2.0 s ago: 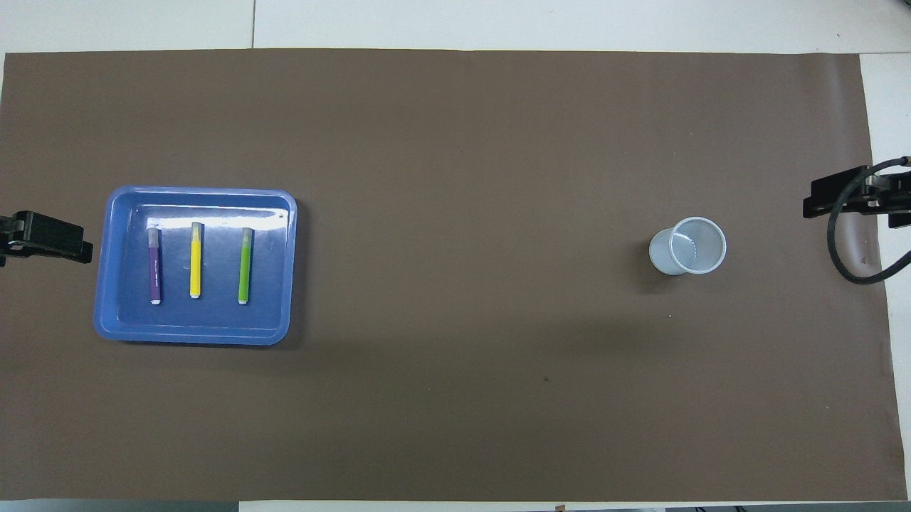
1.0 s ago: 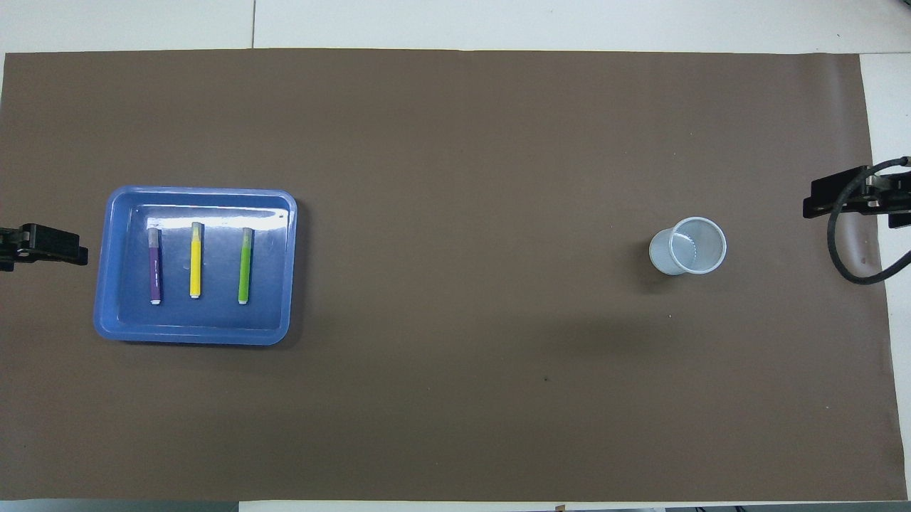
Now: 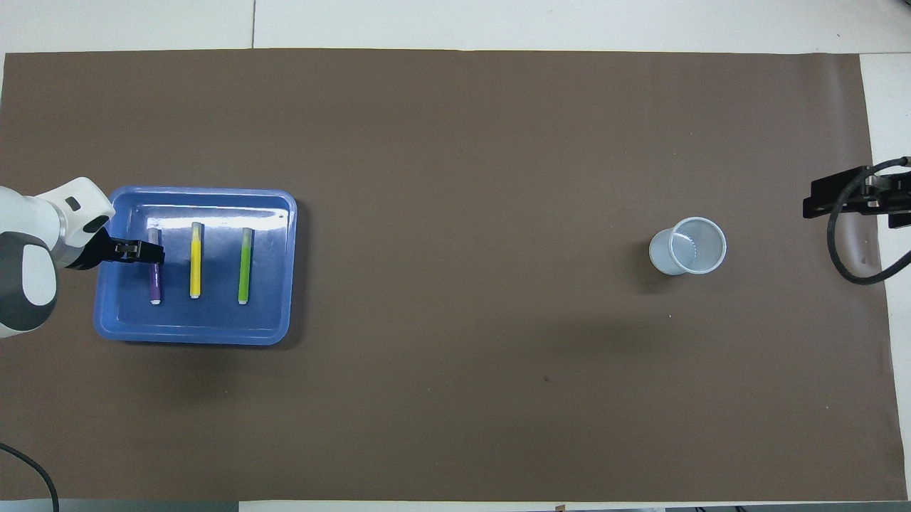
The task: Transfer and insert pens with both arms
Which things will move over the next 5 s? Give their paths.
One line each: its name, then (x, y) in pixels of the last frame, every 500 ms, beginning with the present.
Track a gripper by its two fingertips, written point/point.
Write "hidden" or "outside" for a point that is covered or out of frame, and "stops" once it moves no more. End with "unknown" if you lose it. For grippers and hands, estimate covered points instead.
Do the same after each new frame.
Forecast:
purple pen: (154, 266) (154, 266) (153, 266) (147, 267) (141, 260) (150, 247) (220, 229) (318, 220) (388, 229) (420, 245) (426, 246)
robot's left gripper: (158, 256)/(110, 254) (162, 254)/(122, 252) (160, 251)/(131, 250) (151, 251)/(142, 250) (151, 246)/(142, 246) (138, 228)/(128, 229) (227, 208)/(220, 217) (322, 203)/(319, 216) (393, 231)/(394, 244) (412, 245)/(414, 258) (409, 242)/(412, 254)
robot's right gripper: (890, 218)/(809, 209) (890, 218)/(809, 209) (890, 218)/(809, 209) (890, 218)/(809, 209) (890, 218)/(809, 209) (886, 218)/(806, 210) (847, 218)/(774, 209) (707, 218)/(646, 200) (566, 219)/(501, 201) (520, 231)/(455, 216) (498, 246)/(432, 235)

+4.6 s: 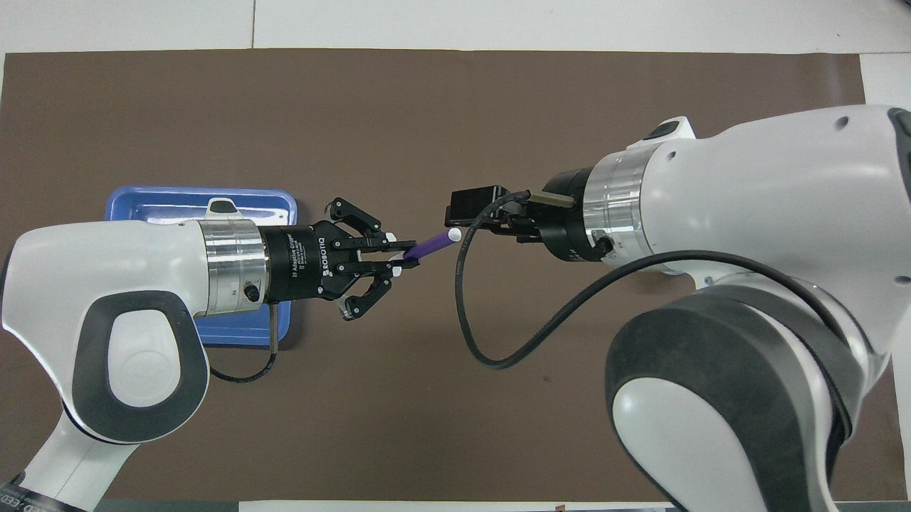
purple pen: (426, 247) (426, 246) (427, 245) (426, 244) (430, 242) (433, 240) (520, 222) (623, 211) (679, 231) (692, 241) (696, 242)
robot's left gripper: (410, 244)/(413, 257) (409, 241)/(412, 254) (413, 240)/(417, 252) (413, 241)/(417, 254) (413, 242)/(416, 254) (401, 221)/(416, 278) (358, 223)/(357, 291) (264, 259)/(223, 297) (206, 255)/(152, 265) (208, 235)/(158, 234) (209, 234)/(163, 229)
robot's right gripper: (517, 234)/(452, 220) (496, 245)/(430, 235) (481, 239)/(415, 229) (453, 239)/(426, 235) (445, 238)/(432, 236) (465, 226)/(453, 223) (563, 205)/(551, 204) (672, 201)/(660, 202) (714, 223)/(702, 225) (713, 238)/(702, 240) (725, 241)/(704, 245)

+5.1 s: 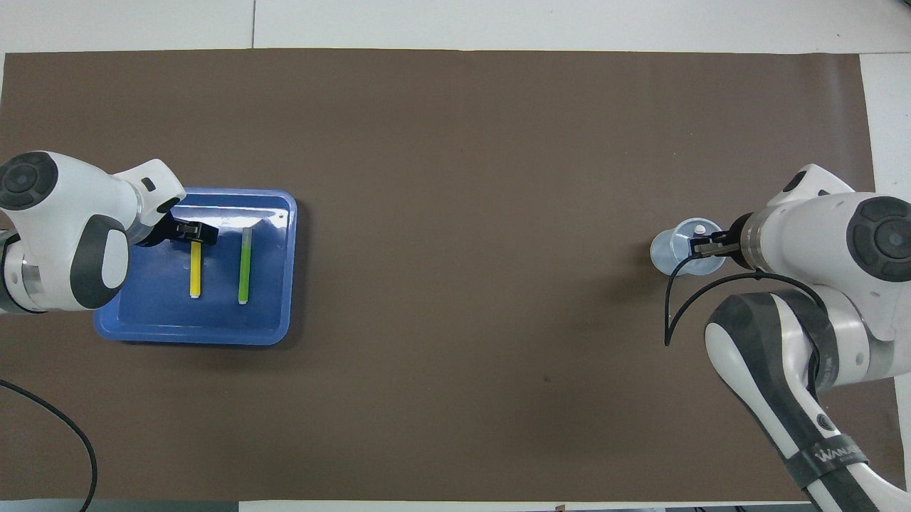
yellow pen: (195, 260) (194, 260) (189, 262) (171, 257) (183, 246) (262, 231) (366, 212) (429, 232) (461, 245) stops
robot's left gripper: (210, 238)/(164, 232) (207, 241)/(172, 237) (196, 240)/(188, 239) (184, 238)/(175, 237) (180, 221)/(171, 223) (267, 211)/(261, 220) (350, 204)/(348, 216) (411, 229)/(413, 241) (447, 247)/(449, 260) stops
robot's right gripper: (731, 239)/(697, 245) (773, 220)/(708, 228) (828, 220)/(753, 223) (867, 207)/(792, 201) (858, 208)/(782, 200) (854, 208)/(778, 202) (803, 208)/(735, 200) (663, 206)/(603, 190) (560, 218)/(499, 207) (525, 242)/(463, 236) (503, 237)/(461, 232)

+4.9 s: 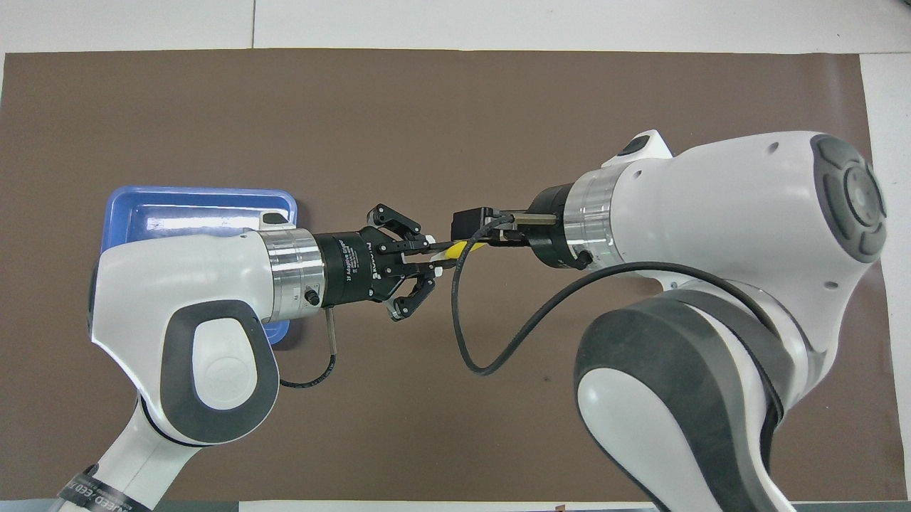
yellow pen: (467, 247) (467, 246) (467, 247) (544, 249) (622, 251) (699, 253) (703, 255) (700, 255) (691, 255) (683, 256) (682, 255)
robot's left gripper: (449, 245)/(452, 257) (449, 247)/(452, 259) (445, 239)/(453, 269) (415, 216)/(432, 284) (328, 231)/(317, 293) (238, 253)/(194, 284) (240, 253)/(190, 260) (265, 253)/(216, 251) (262, 255)/(225, 253) (252, 253)/(238, 252) (249, 252)/(240, 252)
robot's right gripper: (513, 240)/(455, 234) (485, 235)/(473, 234) (487, 234)/(474, 232) (523, 216)/(511, 214) (629, 214)/(616, 214) (705, 235)/(692, 238) (721, 243)/(708, 246) (717, 240)/(705, 243) (712, 247)/(700, 249) (734, 242)/(683, 252) (764, 217)/(699, 224)

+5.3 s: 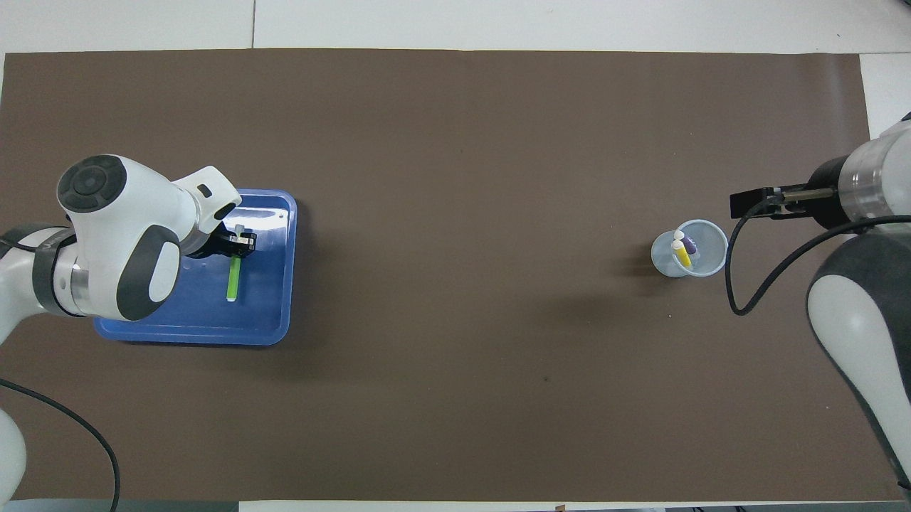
green pen: (235, 263) (217, 248) (235, 235) (284, 213) (336, 217) (417, 259) (446, 265) (451, 262) stops
robot's left gripper: (242, 250)/(233, 250) (223, 233)/(213, 234) (239, 210)/(231, 217) (281, 199)/(276, 211) (366, 230)/(363, 243) (426, 261)/(426, 274) (437, 258)/(439, 271) (439, 256)/(442, 269) (436, 252)/(440, 265) (440, 254)/(443, 266) (437, 246)/(443, 273)
robot's right gripper: (807, 207)/(735, 211) (859, 205)/(779, 201) (864, 215)/(789, 207) (855, 218)/(777, 208) (818, 218)/(743, 209) (682, 215)/(614, 212) (548, 209)/(482, 203) (507, 237)/(441, 238) (507, 251)/(443, 253) (471, 254)/(458, 255) (473, 252)/(460, 253)

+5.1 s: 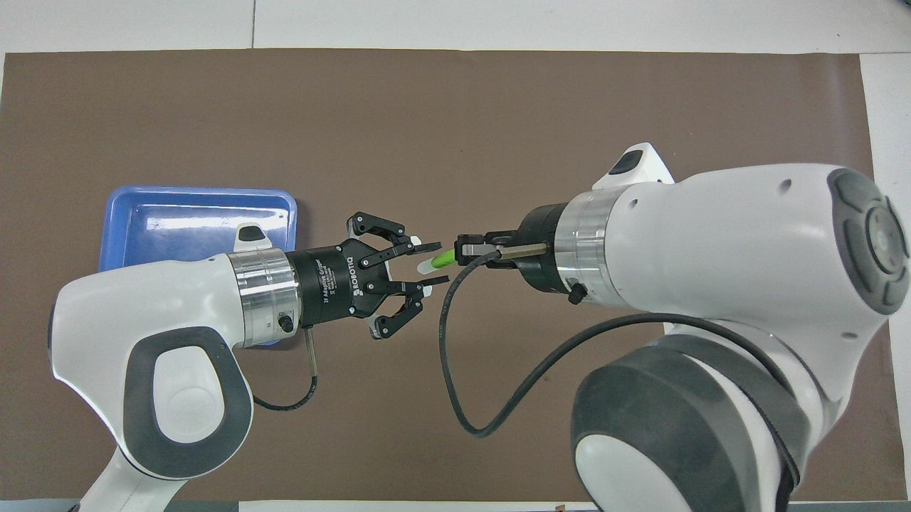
green pen: (454, 256) (524, 227) (641, 222) (723, 242) (730, 250) (714, 252) (702, 256) (690, 250) stops
robot's left gripper: (433, 239)/(443, 280) (400, 224)/(417, 294) (323, 233)/(310, 294) (211, 227)/(156, 260) (145, 221)/(69, 226) (140, 257)/(62, 259) (118, 248)/(40, 254) (128, 246)/(51, 251) (120, 244)/(43, 250) stops
robot's right gripper: (476, 250)/(463, 250) (546, 218)/(533, 217) (684, 210)/(672, 213) (750, 235)/(738, 239) (742, 245)/(731, 248) (730, 245)/(719, 249) (724, 249)/(709, 254) (756, 229)/(701, 248) (826, 211)/(758, 225) (864, 207)/(785, 207) (852, 211)/(773, 208)

